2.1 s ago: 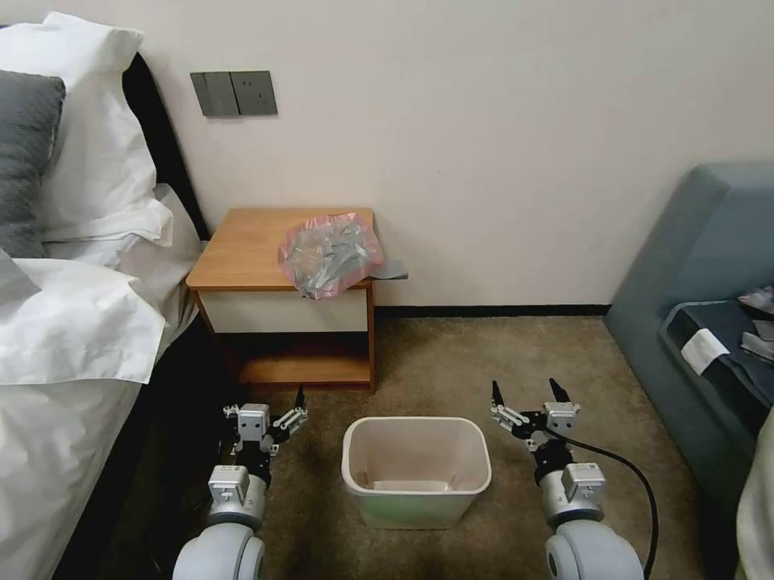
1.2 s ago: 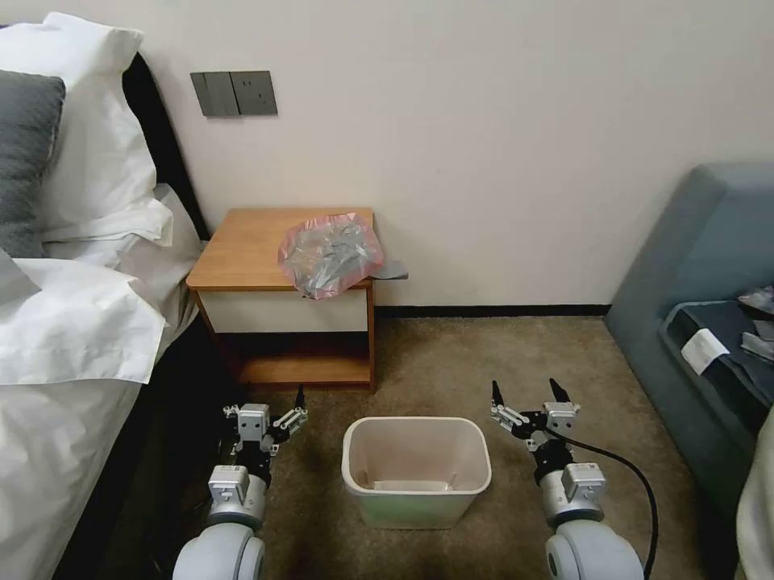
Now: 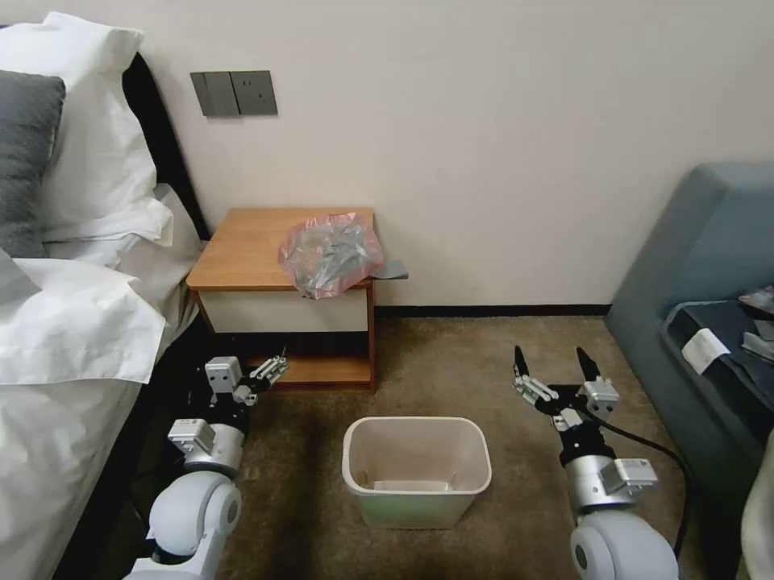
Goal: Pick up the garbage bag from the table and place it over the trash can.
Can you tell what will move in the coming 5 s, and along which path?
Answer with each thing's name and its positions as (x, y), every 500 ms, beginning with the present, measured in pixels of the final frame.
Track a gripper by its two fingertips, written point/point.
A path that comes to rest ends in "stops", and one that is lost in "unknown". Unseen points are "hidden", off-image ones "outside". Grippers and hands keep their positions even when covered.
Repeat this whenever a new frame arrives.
gray garbage bag with pink rim: (334, 255) (334, 255) (334, 255) (334, 255) (334, 255) (336, 255) (341, 260) (346, 290) (354, 370) (353, 437) (362, 453)
robot's left gripper: (233, 335)/(285, 332) (217, 332)/(271, 328) (217, 339)/(271, 335) (202, 348)/(258, 342) (201, 352)/(256, 346) (201, 352)/(257, 345) (201, 351)/(257, 344) (198, 345)/(253, 337) (187, 334)/(242, 322) (194, 333)/(249, 321) (204, 334)/(258, 324)
robot's right gripper: (576, 350)/(517, 349) (506, 324)/(461, 322) (438, 304)/(409, 286) (396, 284)/(375, 259) (396, 274)/(381, 251) (390, 269)/(385, 262) (389, 261)/(389, 261) (401, 281)/(401, 280) (408, 348)/(408, 348) (412, 419)/(412, 419) (438, 434)/(428, 429)

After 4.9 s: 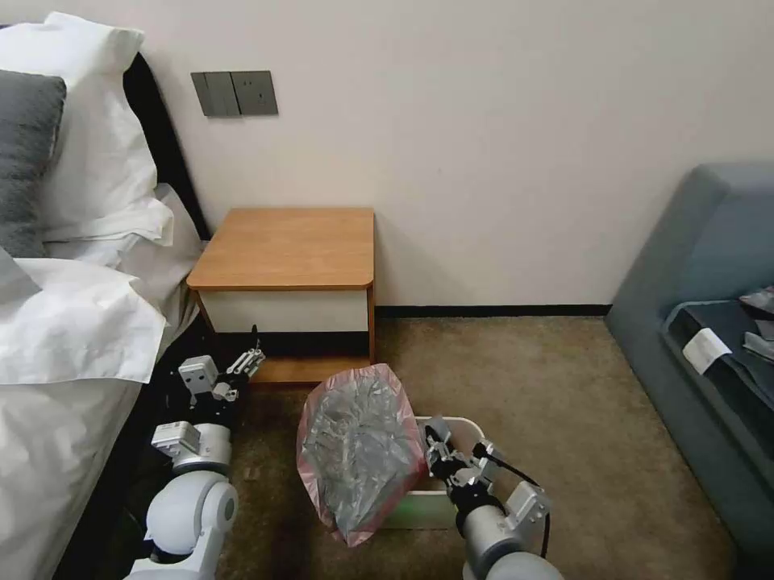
gray garbage bag with pink rim: (362, 451) (364, 460) (363, 462) (362, 460) (360, 458) (365, 454) (368, 453) (369, 452) (368, 456) (356, 441) (338, 411)
pale green trash can: (416, 471) (416, 471) (416, 471) (416, 471) (416, 471) (416, 471) (416, 471) (415, 471) (412, 475) (401, 454) (385, 415)
robot's left gripper: (202, 335)/(255, 324) (253, 342)/(301, 337) (330, 373)/(378, 381) (309, 429)/(362, 435) (304, 441)/(355, 445) (323, 442)/(372, 444) (315, 443)/(362, 442) (337, 440)/(368, 438) (349, 445)/(354, 445) (343, 435)/(344, 435) (323, 372)/(325, 372)
robot's right gripper: (431, 433)/(425, 430) (482, 429)/(451, 414) (500, 411)/(455, 391) (502, 407)/(457, 386) (508, 407)/(464, 385) (513, 404)/(468, 382) (510, 403)/(465, 381) (513, 404)/(468, 382) (516, 403)/(470, 381) (501, 394)/(455, 376) (414, 369)/(368, 389)

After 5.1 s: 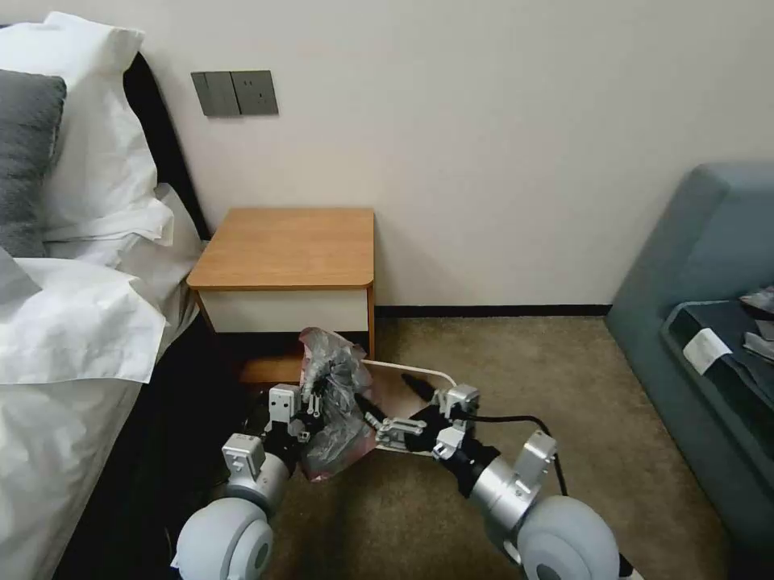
gray garbage bag with pink rim: (335, 405) (338, 410) (338, 412) (337, 410) (338, 402) (344, 387) (358, 385) (367, 386) (369, 384) (376, 390) (378, 391)
pale green trash can: (382, 407) (387, 416) (388, 419) (386, 417) (380, 410) (369, 398) (368, 389) (368, 386) (368, 382) (376, 389) (376, 385)
robot's left gripper: (323, 370)/(324, 371) (326, 373)/(327, 373) (326, 376)/(327, 377) (324, 375)/(325, 375) (319, 372)/(321, 372) (312, 365)/(313, 365) (307, 359)/(309, 360) (304, 354)/(306, 354) (304, 349)/(306, 349) (316, 354)/(317, 354) (325, 363)/(326, 364)
robot's right gripper: (404, 375)/(359, 396) (388, 382)/(346, 398) (364, 384)/(334, 394) (356, 389)/(348, 391) (355, 385)/(355, 385) (388, 364)/(388, 364) (425, 358)/(425, 358) (452, 360)/(452, 360) (480, 368)/(459, 379) (486, 352)/(444, 379) (495, 349)/(454, 371)

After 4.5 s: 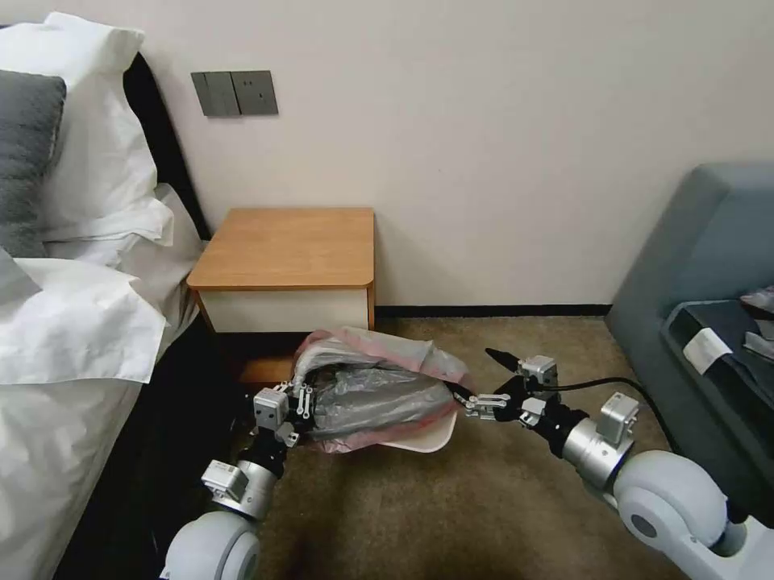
gray garbage bag with pink rim: (376, 390) (378, 391) (380, 389) (380, 379) (372, 379) (377, 368) (380, 371) (386, 381) (384, 380) (382, 380) (378, 376)
pale green trash can: (376, 389) (376, 385) (377, 381) (378, 379) (367, 379) (372, 369) (375, 372) (382, 382) (381, 381) (380, 380) (375, 376)
robot's right gripper: (486, 352)/(444, 379) (495, 349)/(454, 371) (516, 355)/(475, 374) (514, 339)/(469, 360) (500, 345)/(457, 347) (434, 403)/(397, 384) (431, 402)/(392, 384) (431, 392)/(392, 376) (413, 387)/(380, 378) (405, 377)/(392, 373) (399, 376)/(399, 376)

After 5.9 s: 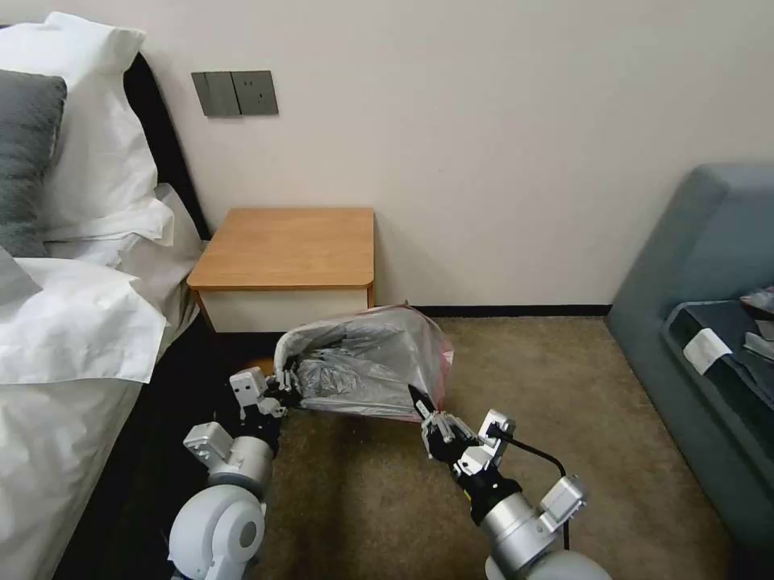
robot's right gripper: (411, 388)/(411, 388) (417, 394)/(416, 394) (432, 403)/(423, 405) (453, 417)/(416, 443) (485, 344)/(437, 365) (468, 330)/(427, 344) (455, 327)/(427, 335) (441, 330)/(434, 331) (439, 325)/(438, 325) stops

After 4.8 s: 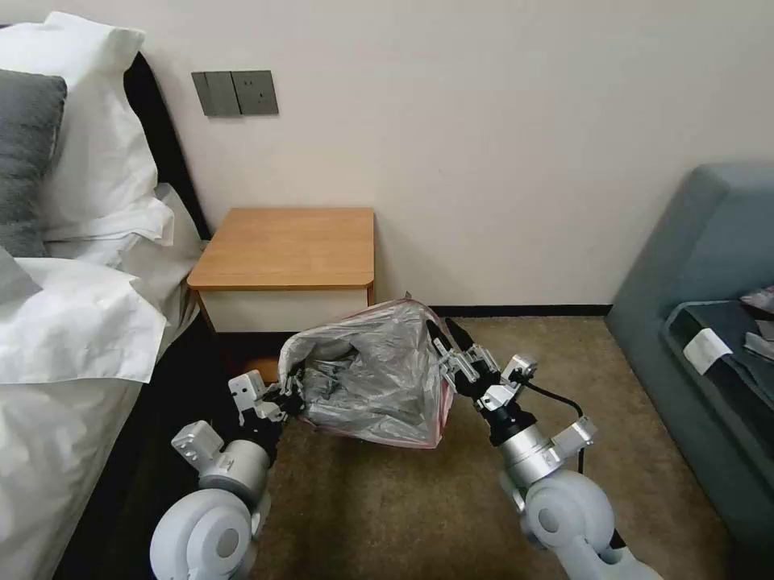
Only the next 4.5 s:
gray garbage bag with pink rim: (371, 373) (373, 374) (376, 373) (380, 369) (383, 366) (388, 363) (375, 353) (371, 362) (370, 377) (379, 378)
pale green trash can: (364, 370) (366, 370) (369, 369) (375, 366) (381, 362) (387, 361) (375, 352) (371, 361) (370, 377) (379, 378)
robot's left gripper: (302, 357)/(303, 357) (302, 359)/(303, 358) (310, 362)/(311, 361) (306, 350)/(307, 349) (317, 355)/(318, 355) (323, 355)/(324, 355) (312, 352)/(312, 352) (306, 350)/(307, 350) (309, 351)/(310, 351) (318, 349)/(319, 349)
robot's right gripper: (447, 323)/(430, 325) (439, 324)/(439, 324) (443, 313)/(443, 313) (451, 321)/(451, 321) (458, 318)/(458, 318) (467, 318)/(467, 318) (502, 315)/(482, 321) (529, 286)/(475, 304) (429, 323)/(402, 351) (406, 372)/(406, 372)

